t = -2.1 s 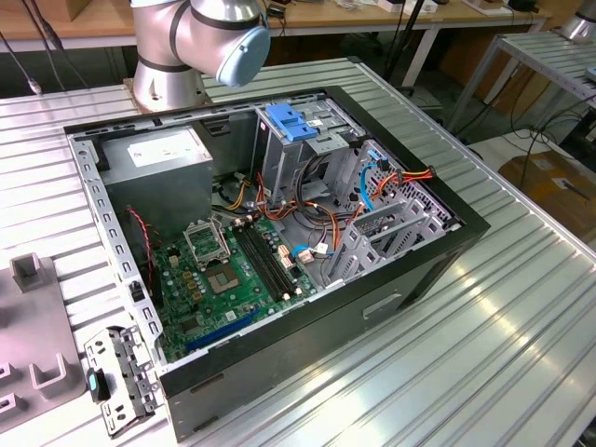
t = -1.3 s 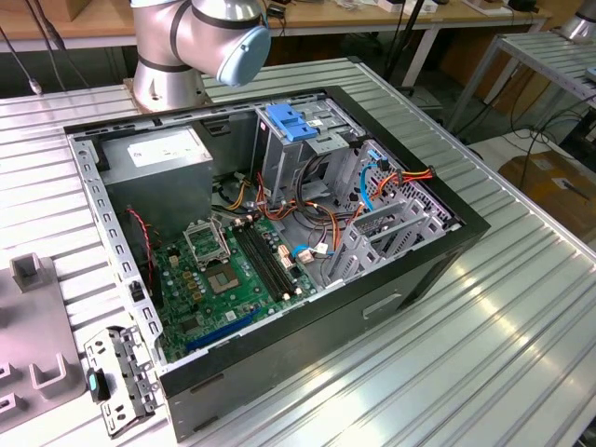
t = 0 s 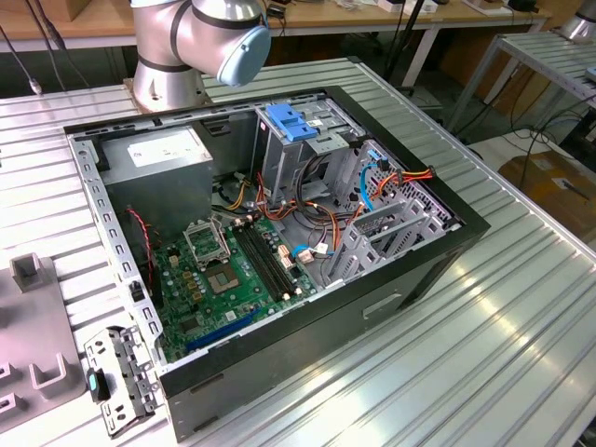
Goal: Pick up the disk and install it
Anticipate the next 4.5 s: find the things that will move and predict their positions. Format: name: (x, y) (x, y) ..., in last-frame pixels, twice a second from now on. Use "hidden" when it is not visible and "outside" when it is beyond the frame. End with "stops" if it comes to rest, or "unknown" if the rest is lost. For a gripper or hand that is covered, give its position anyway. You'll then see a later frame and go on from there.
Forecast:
hard disk drive in blue caddy: hidden hidden hidden hidden (7, 136) (9, 132) (10, 128) (11, 124) (12, 120) (14, 115)

